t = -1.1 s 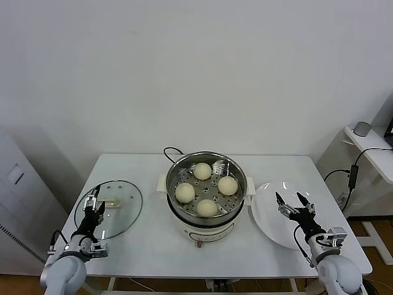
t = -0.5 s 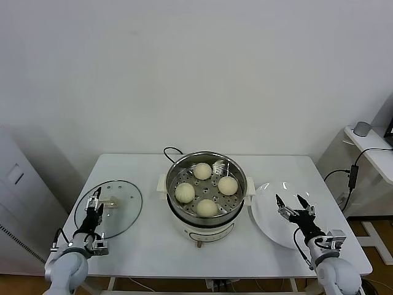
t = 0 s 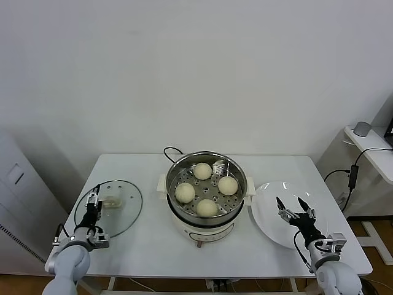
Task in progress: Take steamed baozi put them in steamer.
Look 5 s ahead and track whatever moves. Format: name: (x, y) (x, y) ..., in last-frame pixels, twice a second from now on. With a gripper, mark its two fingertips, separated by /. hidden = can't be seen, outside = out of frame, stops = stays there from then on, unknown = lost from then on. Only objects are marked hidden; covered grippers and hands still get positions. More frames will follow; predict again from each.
glass lid with cream handle: (108, 210) (108, 209) (108, 209) (106, 206) (104, 201) (102, 197) (130, 191) (167, 185) (203, 178) (209, 179) (207, 181)
robot's left gripper: (99, 186)/(101, 201) (100, 180)/(103, 196) (100, 182)/(104, 195) (102, 189)/(103, 193) (98, 188)/(98, 189) (85, 178)/(86, 180) (110, 165)/(111, 166) (158, 150)/(159, 151) (196, 154)/(197, 155) (201, 157)/(201, 159) (200, 160)/(200, 161)
robot's right gripper: (300, 200)/(280, 198) (301, 202)/(281, 201) (300, 203)/(280, 202) (301, 204)/(281, 202) (301, 202)/(281, 201) (301, 202)/(281, 201) (305, 203)/(285, 201) (307, 207)/(286, 204) (307, 211)/(287, 208) stops

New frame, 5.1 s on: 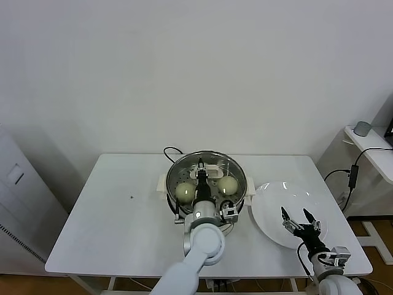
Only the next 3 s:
robot's left gripper: (199, 159)/(200, 161) (198, 161)/(198, 163) (201, 162)/(201, 167) (202, 159)/(205, 175) (181, 154)/(192, 172) (121, 182)/(147, 190) (118, 216)/(144, 221)
robot's right gripper: (306, 211)/(285, 208) (306, 211)/(286, 209) (306, 211)/(285, 208) (305, 211)/(284, 209) (297, 211)/(277, 209) (286, 206)/(265, 206) (284, 213)/(263, 214)

